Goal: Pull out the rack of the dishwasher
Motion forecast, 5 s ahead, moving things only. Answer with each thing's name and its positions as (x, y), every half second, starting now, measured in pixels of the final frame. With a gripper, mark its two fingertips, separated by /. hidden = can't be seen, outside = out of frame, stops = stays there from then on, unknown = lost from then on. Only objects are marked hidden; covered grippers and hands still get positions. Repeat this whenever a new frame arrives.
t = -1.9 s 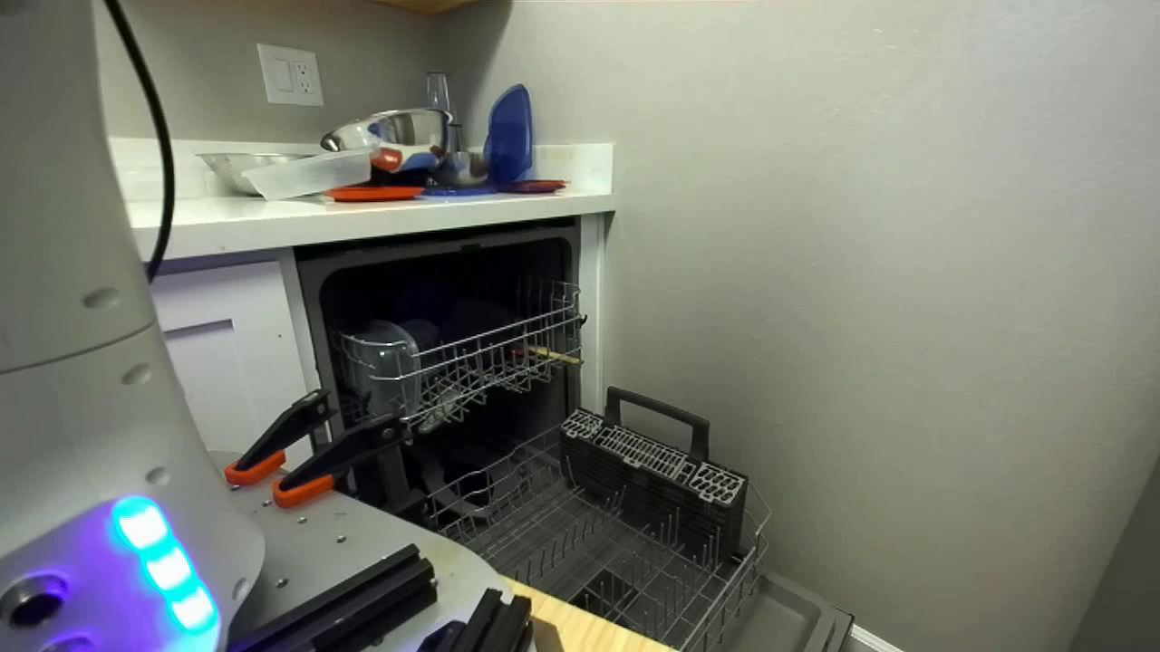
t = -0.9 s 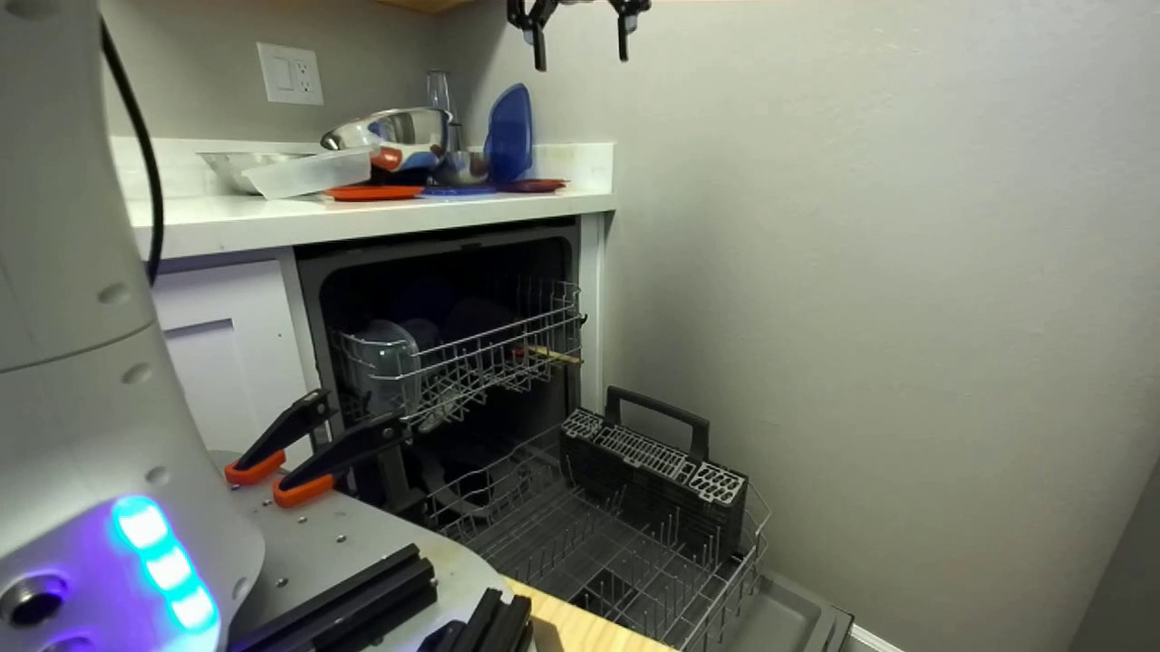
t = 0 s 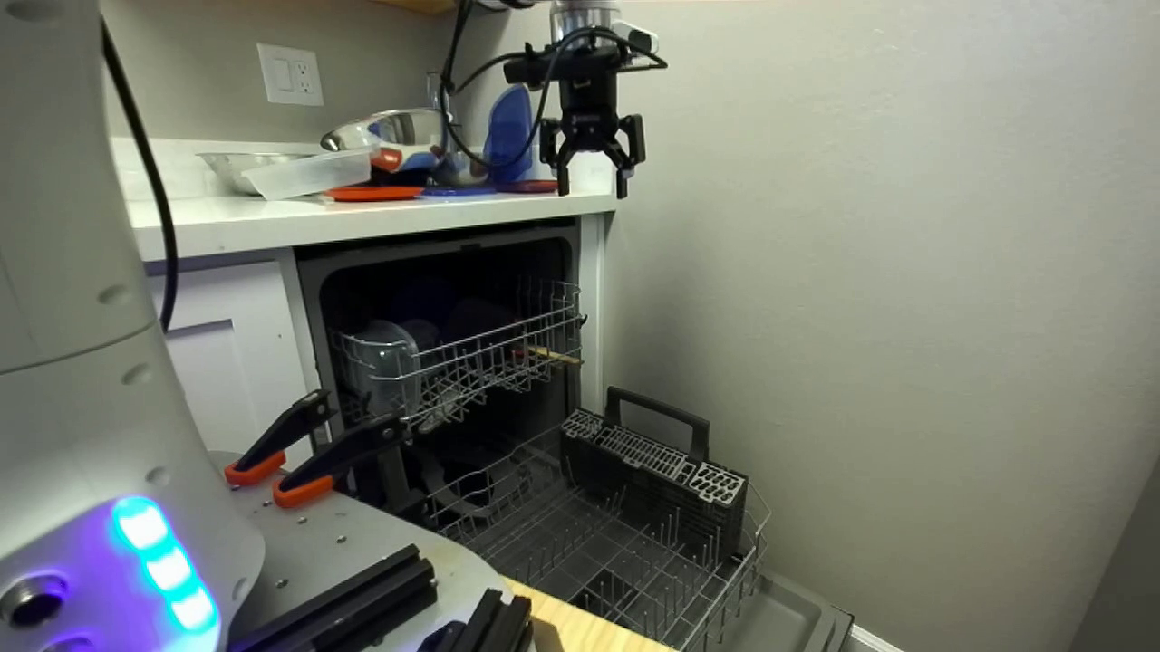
gripper: (619, 199)/(566, 197) (619, 238)/(571, 233) (618, 238)/(570, 234) (623, 264)/(576, 260) (598, 331)/(558, 315) (559, 347)/(529, 319) (542, 358)/(514, 328) (545, 334)/(516, 305) (536, 331)/(506, 301) (544, 347)/(512, 321) (565, 338)/(531, 316)

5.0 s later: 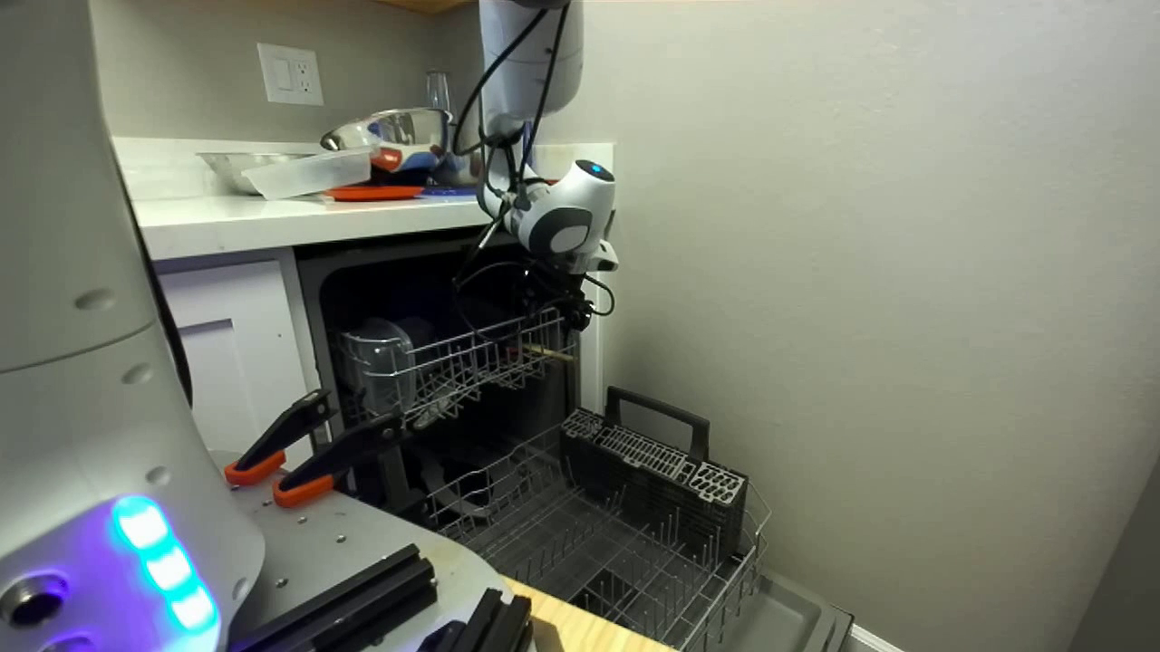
upper wire dishwasher rack: (451, 348) (451, 348) (451, 348) (451, 348) (451, 348) (454, 350) (459, 355) (472, 365) (489, 379) (522, 395) (542, 407)
gripper: (565, 338)/(531, 316) (562, 349)/(525, 332) (580, 300)/(543, 281) (544, 319)/(511, 294) (519, 352)/(486, 325) (532, 355)/(496, 333) (554, 354)/(515, 338) (599, 363)/(559, 350) (637, 384)/(594, 368) (708, 410)/(662, 390) (765, 428)/(714, 404)

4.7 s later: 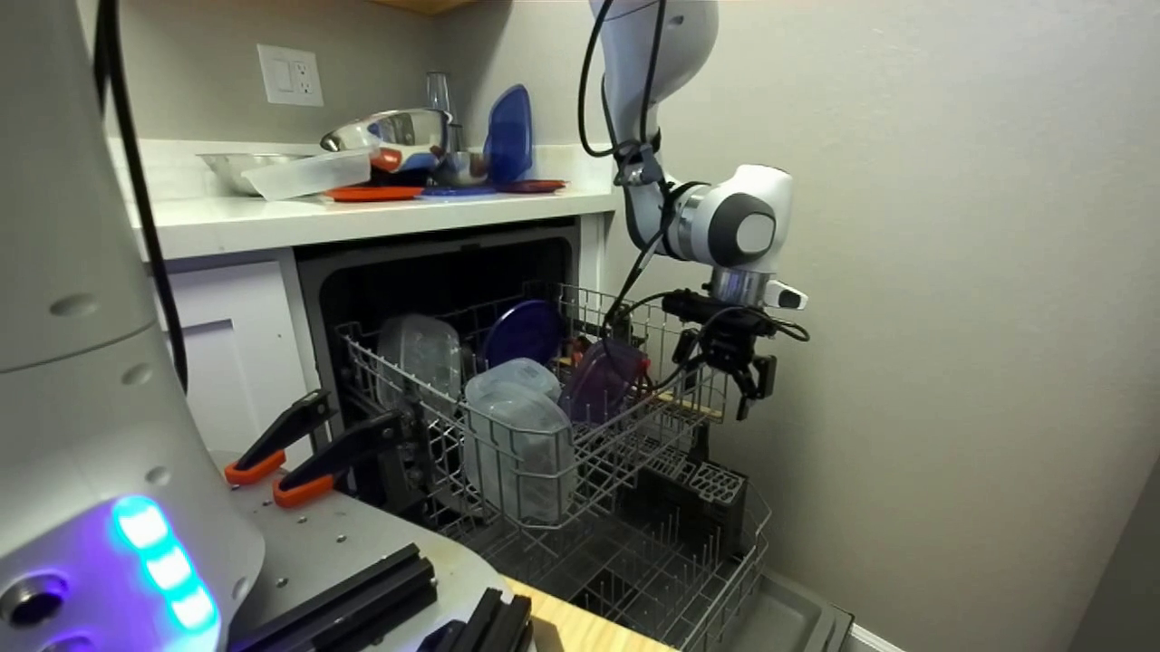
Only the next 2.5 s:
gripper: (737, 418)/(689, 396) (745, 424)/(697, 398) (690, 387)/(646, 363) (678, 338)/(633, 319) (659, 290)/(612, 275) (650, 278)/(603, 264)

